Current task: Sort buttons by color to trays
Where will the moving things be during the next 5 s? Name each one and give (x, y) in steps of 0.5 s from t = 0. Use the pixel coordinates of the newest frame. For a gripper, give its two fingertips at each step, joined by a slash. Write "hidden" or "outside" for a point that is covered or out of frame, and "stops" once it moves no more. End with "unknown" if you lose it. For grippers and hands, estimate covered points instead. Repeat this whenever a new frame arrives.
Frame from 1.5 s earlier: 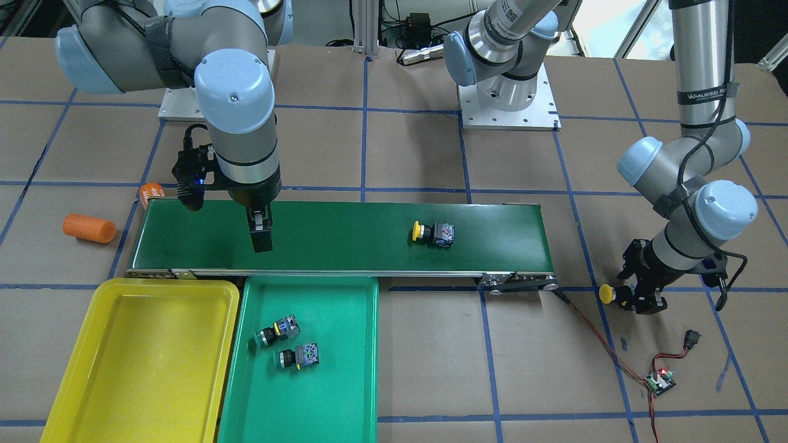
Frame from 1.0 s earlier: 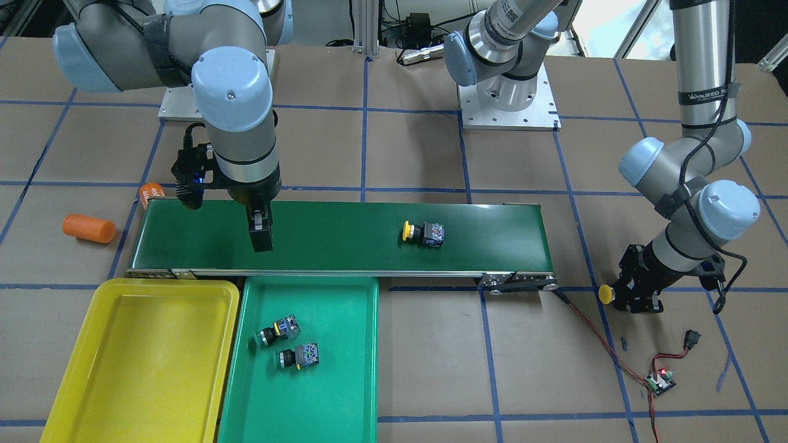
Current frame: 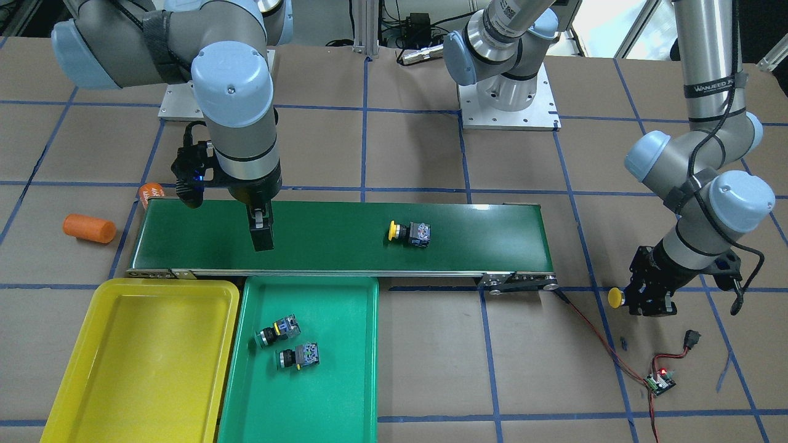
yellow-capped push button: (409, 233) (399, 232) (388, 232) (378, 231) (369, 231) (359, 231) (349, 231) (340, 231) (331, 232) (322, 232) (313, 233)
yellow-capped push button: (632, 298) (615, 297) (599, 295) (583, 294) (554, 280) (527, 266) (522, 255) (517, 244) (509, 241) (500, 242) (492, 242)
robot's left gripper: (630, 294)/(635, 313) (628, 293)/(633, 312) (607, 295)/(611, 313) (584, 296)/(585, 314) (551, 292)/(549, 310) (528, 271)/(525, 287) (524, 247)/(522, 263) (519, 239)/(518, 256) (525, 231)/(525, 263) (545, 234)/(547, 269) (553, 235)/(556, 272)
robot's right gripper: (267, 245)/(263, 201) (269, 244)/(265, 200) (280, 241)/(279, 197) (287, 239)/(286, 195) (290, 239)/(289, 196) (291, 238)/(290, 195) (290, 238)/(289, 195) (293, 237)/(292, 194) (299, 247)/(301, 205) (304, 255)/(307, 213) (309, 254)/(311, 213)

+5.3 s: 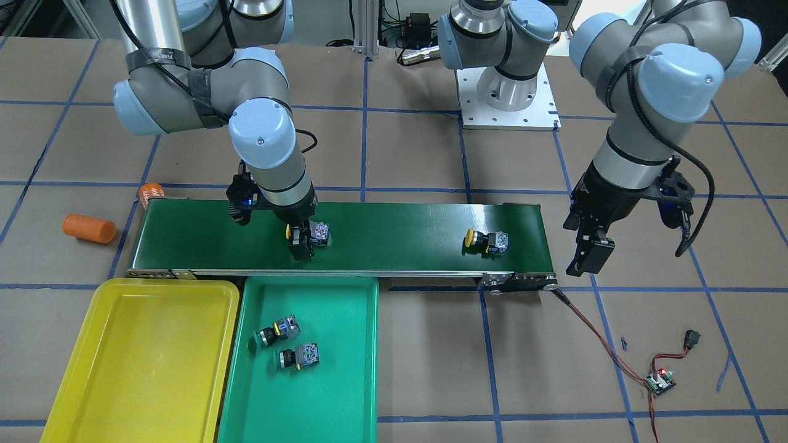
yellow-capped push button: (308, 233) (299, 240) (281, 250) (167, 301) (161, 324) (159, 340) stops
yellow-capped push button: (486, 242) (479, 242) (472, 241) (461, 241) (452, 241) (443, 241) (435, 240) (426, 240) (418, 240) (408, 240) (399, 240)
robot's left gripper: (567, 232)/(570, 273) (577, 224)/(582, 270) (579, 207)/(582, 254) (575, 192)/(575, 239) (575, 188)/(575, 234) (586, 180)/(583, 225) (605, 177)/(586, 216) (604, 178)/(572, 209) (603, 179)/(561, 201) (606, 183)/(556, 197) (611, 188)/(555, 195)
robot's right gripper: (309, 255)/(310, 215) (305, 252)/(305, 234) (269, 269)/(272, 249) (173, 315)/(176, 293) (148, 343)/(151, 309) (163, 318)/(165, 271) (198, 248)/(195, 204) (217, 234)/(210, 191) (207, 229)/(200, 186) (204, 227)/(199, 184) (203, 220)/(199, 178)

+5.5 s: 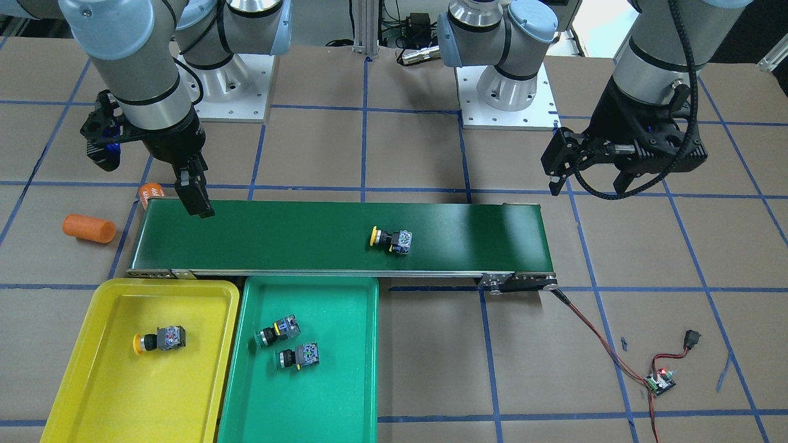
yellow-capped push button: (390, 240) (382, 240) (374, 240) (364, 239) (354, 239) (347, 239) (340, 239) (330, 239) (320, 240) (311, 240) (302, 239)
robot's left gripper: (613, 191)/(555, 192) (616, 188)/(556, 188) (595, 178)/(535, 176) (584, 176)/(523, 172) (577, 179)/(517, 175) (573, 179)/(514, 175) (573, 183)/(515, 179) (571, 184)/(513, 180) (560, 181)/(502, 176) (554, 181)/(496, 175) (553, 184)/(495, 178)
robot's right gripper: (209, 216)/(203, 174) (217, 215)/(211, 173) (226, 214)/(222, 172) (248, 215)/(246, 173) (258, 229)/(259, 189) (262, 233)/(263, 193) (274, 234)/(275, 194) (279, 236)/(279, 196) (298, 244)/(297, 204) (302, 246)/(302, 207) (301, 257)/(301, 218)

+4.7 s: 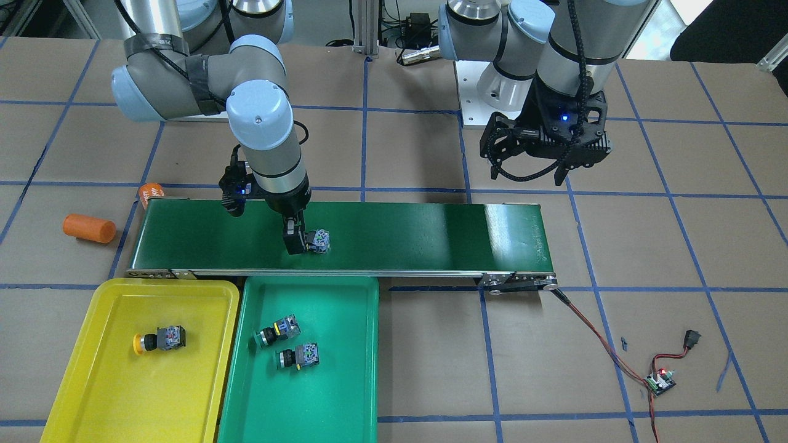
yellow-capped push button: (308, 240) (300, 238) (265, 264) (215, 305) (165, 347) (149, 367) (156, 372) stops
robot's left gripper: (553, 182)/(496, 176) (553, 185)/(495, 179) (553, 185)/(495, 179) (553, 185)/(495, 179) (553, 185)/(495, 179) (554, 183)/(496, 177) (555, 178)/(497, 172) (554, 175)/(495, 168) (547, 170)/(487, 162) stops
robot's right gripper: (302, 250)/(301, 211) (301, 257)/(301, 220) (294, 252)/(295, 235) (221, 284)/(223, 265) (163, 362)/(164, 341) (142, 389)/(144, 357) (136, 348)/(136, 298) (157, 241)/(143, 197) (186, 153)/(143, 129) (202, 124)/(144, 120) (200, 140)/(142, 137)

